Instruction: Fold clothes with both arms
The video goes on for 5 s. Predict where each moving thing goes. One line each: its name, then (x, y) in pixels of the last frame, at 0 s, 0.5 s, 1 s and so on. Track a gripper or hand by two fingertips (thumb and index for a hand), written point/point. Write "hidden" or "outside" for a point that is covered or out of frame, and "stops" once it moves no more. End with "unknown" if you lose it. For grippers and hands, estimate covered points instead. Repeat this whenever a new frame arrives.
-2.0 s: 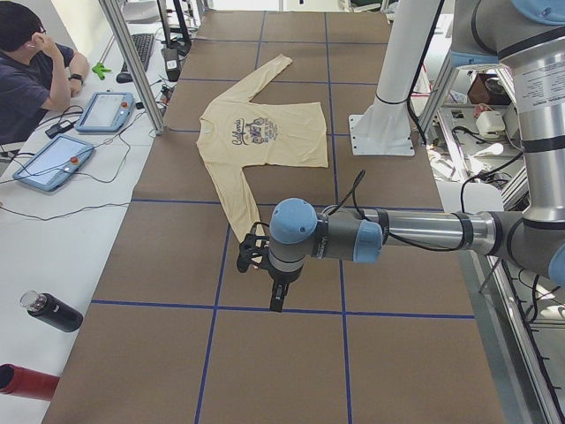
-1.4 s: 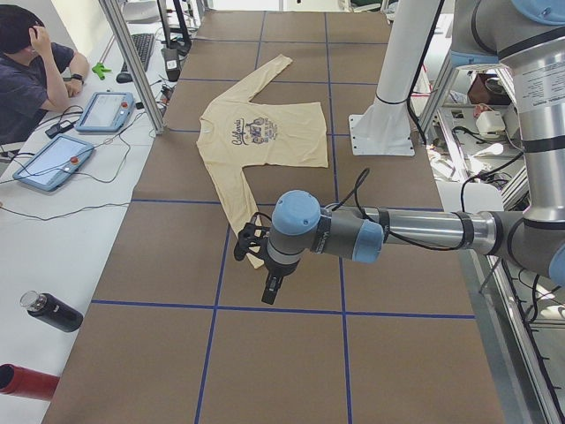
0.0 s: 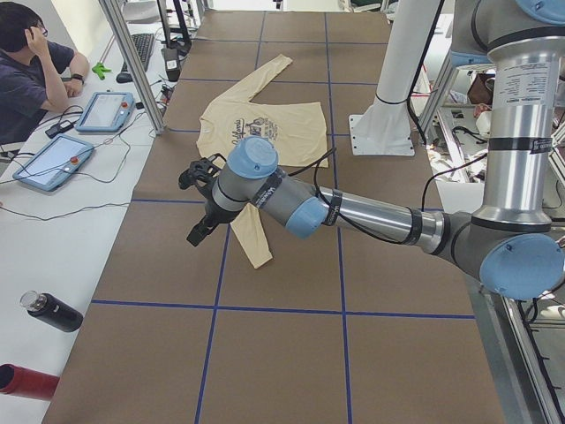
human hand on the left: (26, 34)/(32, 27) (24, 35)/(29, 28) (22, 35)/(26, 28) (18, 39)/(22, 32) (14, 43)/(16, 36) (11, 46)/(13, 39) (11, 46)/(15, 38) (10, 46)/(16, 38) (14, 44)/(22, 37) (14, 44)/(19, 37) (11, 46)/(13, 38)
robot's right gripper: (277, 10)/(273, 4) (274, 32)/(274, 26) (278, 50)/(277, 43) (280, 56)/(279, 51) (281, 59)/(280, 54) (280, 58)/(280, 56) (280, 57)/(280, 57) (272, 52)/(272, 52) (254, 38)/(254, 38) (236, 46)/(236, 46) (211, 60)/(211, 60)

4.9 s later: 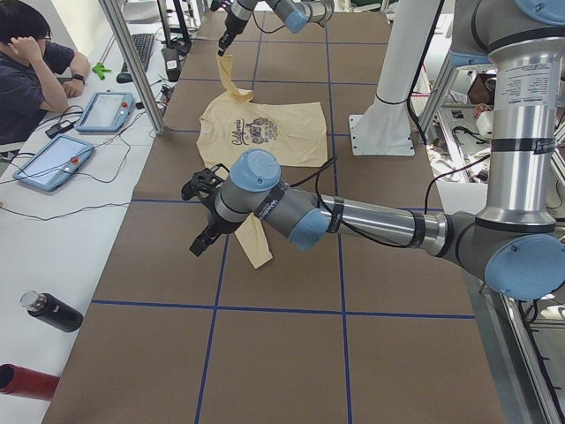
human hand on the left: (11, 46)/(13, 38) (11, 45)/(12, 38) (11, 45)/(11, 38) (15, 45)/(17, 37) (20, 45)/(23, 37) (25, 44)/(30, 37) (31, 43)/(37, 37) (32, 40)/(37, 30) (34, 39)/(36, 27) (37, 40)/(37, 25) (39, 41)/(38, 26)
robot's left gripper: (198, 251)/(221, 228) (199, 258)/(221, 234) (199, 264)/(221, 240) (199, 264)/(221, 240) (194, 242)/(220, 223) (208, 237)/(232, 221) (227, 240)/(246, 222) (240, 248)/(254, 229) (250, 261)/(262, 241) (260, 261)/(270, 242) (263, 261)/(271, 246)
robot's right gripper: (218, 56)/(219, 56) (199, 74)/(199, 74) (201, 101)/(201, 100) (194, 105)/(205, 98) (204, 90)/(216, 79) (224, 65)/(230, 54) (249, 35)/(249, 24) (266, 20)/(264, 11) (271, 16)/(269, 8) stops

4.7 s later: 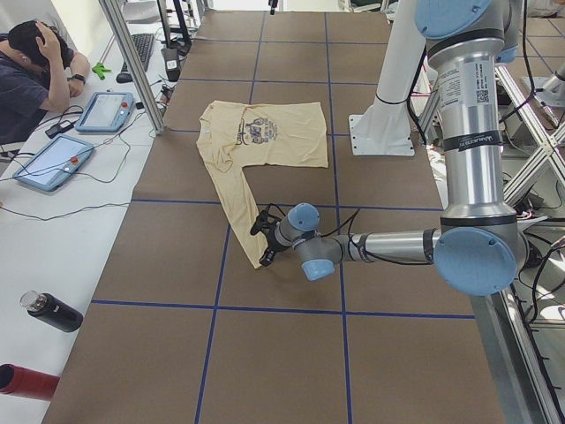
pale yellow long-sleeved shirt: (251, 148) (251, 147) (251, 147) (251, 147) (252, 144) (254, 141) (257, 136) stops
human hand on the left: (38, 41)/(37, 24) (39, 42)/(39, 27) (40, 43)/(42, 30) (41, 45)/(44, 33) (32, 44)/(33, 30) (24, 42)/(25, 27) (23, 39)/(26, 23) (17, 41)/(19, 28) (9, 43)/(11, 34) (22, 42)/(24, 32) (36, 40)/(38, 30)
robot's left gripper: (262, 260)/(271, 244) (264, 260)/(270, 248) (267, 253)/(267, 253) (262, 241)/(262, 241) (229, 193)/(229, 193) (217, 132)/(218, 131) (223, 95)/(223, 95) (233, 86)/(233, 86) (234, 86)/(236, 78) (237, 92)/(242, 79) (253, 115)/(259, 99)
robot's right gripper: (271, 16)/(269, 7) (271, 16)/(269, 7) (271, 16)/(269, 7) (270, 16)/(268, 7) (271, 16)/(269, 8) (274, 13)/(271, 5) (281, 8)/(278, 2) (284, 7)/(281, 1) (284, 7)/(281, 1) (281, 4)/outside (283, 18)/(284, 13)

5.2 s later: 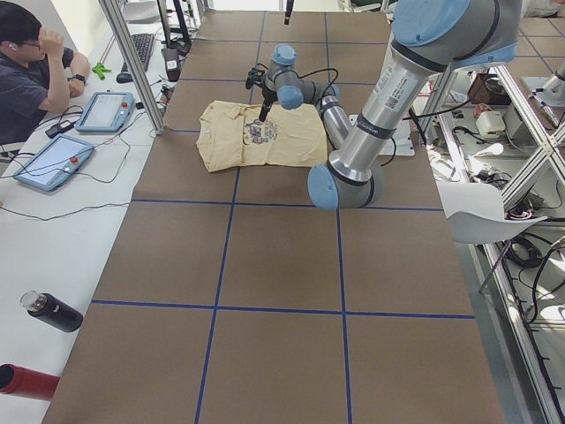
human hand on the left: (41, 40)/(42, 29) (75, 68)/(82, 63) (97, 87)/(106, 86) (93, 86)/(100, 86) (88, 85)/(93, 86) (85, 85)/(89, 86) stops
human hand on the right: (68, 91)/(70, 96) (66, 88)/(65, 94) (67, 86)/(65, 91) (73, 84)/(74, 90) (79, 82)/(82, 88) stops
robot's left gripper: (263, 122)/(270, 106) (295, 145)/(300, 128) (317, 163)/(319, 146) (322, 169)/(322, 158) (322, 169)/(323, 160) (323, 168)/(324, 161) (324, 164)/(324, 164) (324, 162)/(324, 162) stops
robot's right gripper: (286, 27)/(287, 21) (303, 53)/(305, 45) (312, 67)/(315, 59) (313, 68)/(315, 61) (313, 69)/(315, 61) (313, 69)/(315, 61) (313, 70)/(315, 62) (311, 87)/(313, 79) (316, 100)/(316, 91) (316, 105)/(316, 100) (315, 105)/(315, 101)

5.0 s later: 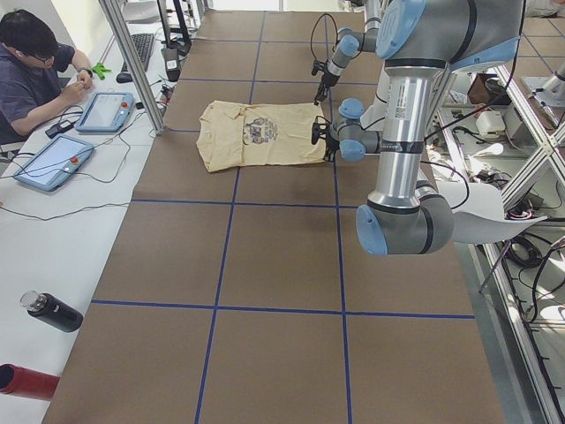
pale yellow long-sleeved shirt: (260, 136) (260, 136) (267, 133) (275, 129) (278, 129) (272, 133) (266, 136) stops
robot's left gripper: (325, 159)/(325, 159) (325, 158)/(325, 158) (325, 157)/(325, 157) (333, 138)/(333, 138) (351, 118)/(351, 117) (321, 124)/(321, 124) (276, 119)/(276, 118) (248, 134)/(248, 134) (234, 153)/(234, 153) (232, 158)/(232, 158) (237, 155)/(244, 142)
robot's right gripper: (315, 106)/(315, 101) (314, 106)/(314, 102) (314, 103)/(314, 103) (319, 87)/(319, 87) (333, 66)/(333, 66) (308, 73)/(308, 73) (274, 61)/(274, 61) (249, 75)/(249, 75) (235, 88)/(235, 88) (234, 92)/(234, 91) (232, 89)/(238, 81)

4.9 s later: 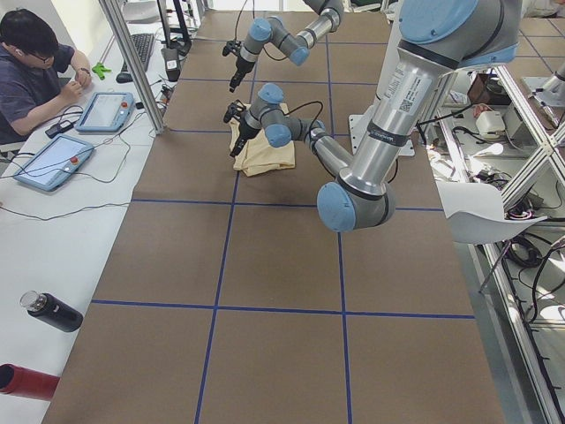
pale yellow long-sleeved shirt: (262, 138) (262, 138) (262, 138) (262, 138) (262, 138) (260, 140) (251, 148) (226, 159) (225, 161) stops
robot's left gripper: (233, 155)/(238, 146) (265, 160)/(271, 143) (285, 164)/(289, 149) (286, 167)/(289, 155) (287, 166)/(288, 159) (286, 163)/(286, 163) (247, 177)/(247, 177) (182, 167)/(183, 167) (171, 164)/(180, 158) (178, 168)/(194, 157) (179, 169)/(195, 158)
robot's right gripper: (231, 92)/(236, 85) (241, 80)/(246, 71) (242, 78)/(247, 69) (242, 78)/(247, 69) (242, 79)/(247, 70) (243, 79)/(248, 70) (243, 80)/(248, 71) (244, 81)/(249, 72) (242, 83)/(248, 74) (236, 108)/(245, 100) (240, 126)/(244, 122)

